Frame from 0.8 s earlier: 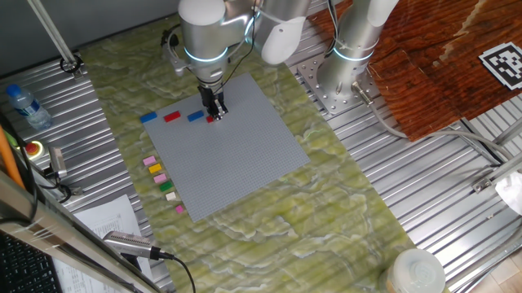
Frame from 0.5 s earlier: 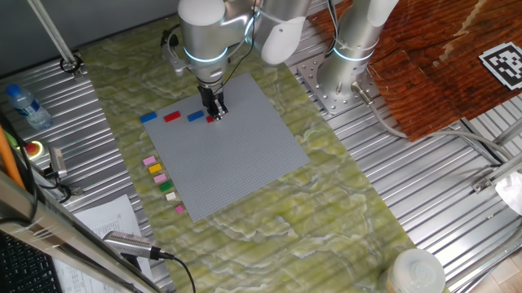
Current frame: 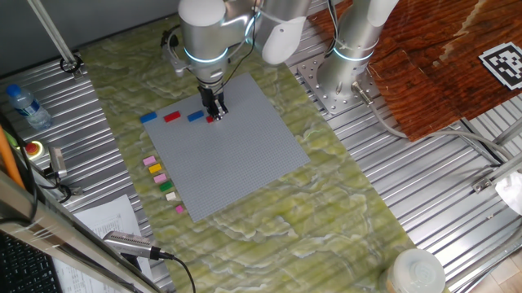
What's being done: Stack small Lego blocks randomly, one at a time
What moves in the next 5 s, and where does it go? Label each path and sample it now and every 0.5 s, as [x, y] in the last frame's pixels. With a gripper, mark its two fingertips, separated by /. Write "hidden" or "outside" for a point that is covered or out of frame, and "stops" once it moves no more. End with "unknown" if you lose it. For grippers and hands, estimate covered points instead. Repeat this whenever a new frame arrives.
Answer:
gripper: [215, 119]/[213, 116] [217, 119]/[214, 115] [219, 114]/[216, 109] [216, 113]/[216, 113] [218, 111]/[218, 111] [216, 115]/[216, 115] [215, 115]/[215, 115] [215, 115]/[215, 115] [216, 116]/[216, 116] [222, 112]/[222, 112] [224, 110]/[224, 110]

